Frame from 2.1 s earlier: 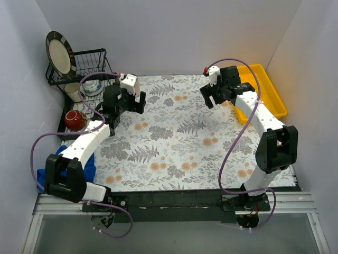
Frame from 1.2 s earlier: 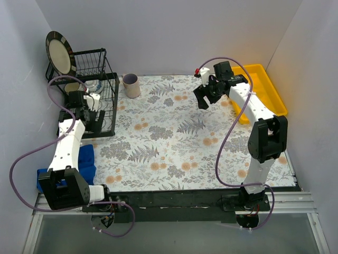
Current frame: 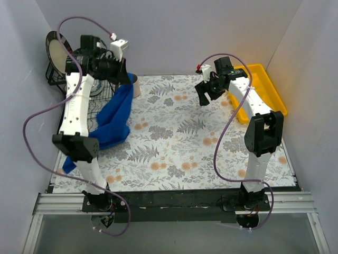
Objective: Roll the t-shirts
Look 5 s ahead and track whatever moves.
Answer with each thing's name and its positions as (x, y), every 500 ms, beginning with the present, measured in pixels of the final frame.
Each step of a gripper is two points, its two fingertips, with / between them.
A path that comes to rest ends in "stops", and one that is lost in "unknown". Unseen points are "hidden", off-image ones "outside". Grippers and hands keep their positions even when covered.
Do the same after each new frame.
blue printed t-shirt: (106, 127) (151, 121) (168, 126) (173, 128) (173, 128) (176, 117) (176, 110) (166, 138) (166, 138) (165, 140) (158, 153)
robot's left gripper: (130, 82)/(131, 82) (161, 71)/(161, 72) (198, 93)/(203, 100) (143, 112)/(157, 120) (129, 125)/(142, 130) (138, 126)/(139, 127) (127, 78)/(128, 79) (114, 125)/(127, 141) (132, 120)/(145, 126) (164, 130)/(172, 135) (150, 161)/(152, 169)
robot's right gripper: (201, 104)/(211, 97) (209, 98)/(219, 92) (216, 99)/(228, 93) (211, 107)/(221, 100) (211, 123)/(218, 118) (216, 118)/(216, 118) (222, 81)/(222, 81) (224, 133)/(229, 121) (206, 106)/(211, 101) (201, 104)/(207, 99) (195, 106)/(201, 101)

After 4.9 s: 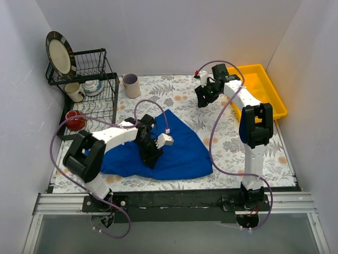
blue printed t-shirt: (158, 152) (156, 155) (155, 156) (155, 156) (158, 154) (163, 151) (163, 153) (171, 135) (178, 135) (175, 142) (178, 139)
robot's left gripper: (152, 163)/(154, 168) (134, 128)/(147, 135) (118, 130)/(133, 129) (117, 134)/(132, 132) (116, 128)/(130, 127) (120, 131)/(132, 131) (128, 142)/(137, 144) (137, 115)/(137, 115) (125, 154)/(131, 159) (132, 122)/(141, 126) (149, 131)/(152, 133)
robot's right gripper: (198, 107)/(204, 102) (170, 114)/(175, 108) (169, 114)/(174, 108) (166, 113)/(167, 112) (185, 111)/(185, 111) (205, 107)/(205, 107) (211, 114)/(211, 114) (211, 98)/(211, 98) (222, 97)/(222, 97) (229, 113)/(229, 113) (229, 114)/(229, 114)

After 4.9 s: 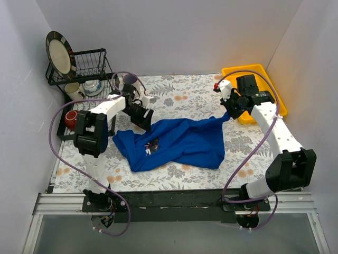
blue printed t-shirt: (175, 142) (186, 130) (180, 101) (188, 115) (192, 124) (192, 126) (192, 126) (192, 126) (192, 126) (191, 125) (185, 117)
robot's left gripper: (145, 127)/(151, 131) (152, 100)/(152, 101) (142, 90)/(142, 91) (145, 79)/(147, 80) (149, 104)/(155, 107) (138, 117)/(147, 119) (138, 120)/(144, 119) (141, 126)/(146, 125) (144, 125)/(147, 124) (145, 126)/(146, 125) (138, 105)/(139, 104)
robot's right gripper: (229, 114)/(229, 114) (234, 88)/(234, 88) (254, 71)/(254, 71) (261, 77)/(261, 77) (237, 85)/(237, 85) (233, 90)/(233, 90) (233, 92)/(233, 92) (233, 93)/(233, 93) (233, 94)/(233, 94) (233, 94)/(233, 94) (237, 83)/(237, 83)

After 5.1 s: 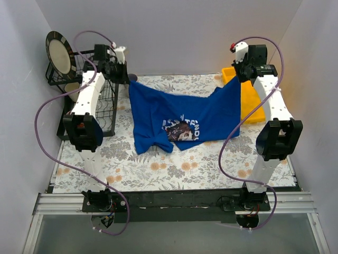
blue printed t-shirt: (183, 115) (175, 94) (178, 94) (183, 99) (203, 128) (174, 146) (173, 143) (174, 131) (174, 133) (174, 138) (173, 144)
robot's left gripper: (129, 83)/(130, 83) (108, 63)/(109, 64) (84, 55)/(86, 56) (66, 55)/(68, 56) (25, 64)/(28, 65) (110, 75)/(111, 75) (125, 95)/(126, 95) (123, 81)/(124, 82) (123, 89)/(123, 89) (115, 93)/(116, 94) (115, 107)/(116, 108)
robot's right gripper: (240, 76)/(240, 76) (252, 57)/(252, 57) (270, 42)/(270, 42) (307, 45)/(307, 45) outside (244, 63)/(244, 63) (219, 73)/(219, 73) (215, 65)/(215, 65) (222, 78)/(222, 78) (227, 96)/(227, 96) (231, 114)/(231, 114)

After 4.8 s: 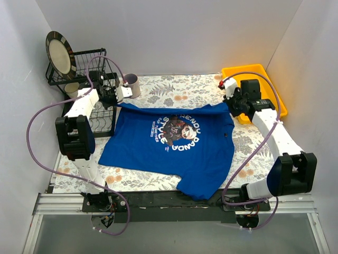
blue printed t-shirt: (173, 143) (173, 145) (173, 148) (173, 148) (173, 148) (174, 149) (177, 155) (178, 155) (178, 155) (183, 151) (183, 151)
robot's left gripper: (116, 104)/(116, 105) (115, 111)/(115, 112) (115, 122)/(115, 123) (117, 104)/(121, 111) (142, 145)/(142, 146) (152, 161)/(152, 162) (163, 172)/(163, 173) (144, 130)/(147, 131) (130, 133)/(133, 134) (123, 121)/(129, 123) (123, 124)/(128, 126)
robot's right gripper: (230, 109)/(230, 109) (231, 127)/(231, 127) (227, 144)/(227, 144) (223, 128)/(226, 124) (222, 119)/(224, 117) (224, 117)/(225, 115) (224, 116)/(224, 115) (225, 112)/(225, 111) (230, 117)/(230, 117) (234, 113)/(234, 113) (234, 113)/(234, 113)

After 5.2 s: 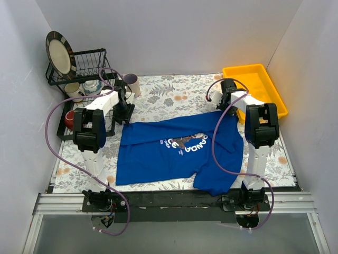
blue printed t-shirt: (183, 151) (183, 151) (183, 150) (182, 150) (182, 150) (182, 149) (182, 149) (180, 146) (178, 141) (177, 138) (177, 138)
robot's left gripper: (122, 124)/(128, 126) (126, 127)/(126, 127) (120, 125)/(124, 126) (123, 125)/(128, 125) (125, 125)/(126, 125) (118, 124)/(120, 125) (120, 110)/(121, 111) (125, 125)/(126, 125) (126, 107)/(129, 108) (148, 112)/(154, 115) (140, 119)/(147, 122)
robot's right gripper: (234, 113)/(234, 113) (234, 113)/(234, 113) (234, 113)/(234, 113) (234, 113)/(234, 113) (234, 113)/(234, 113) (234, 111)/(234, 111) (232, 107)/(232, 107) (229, 109)/(229, 109) (227, 102)/(227, 102) (215, 112)/(217, 108) (209, 120)/(211, 115)

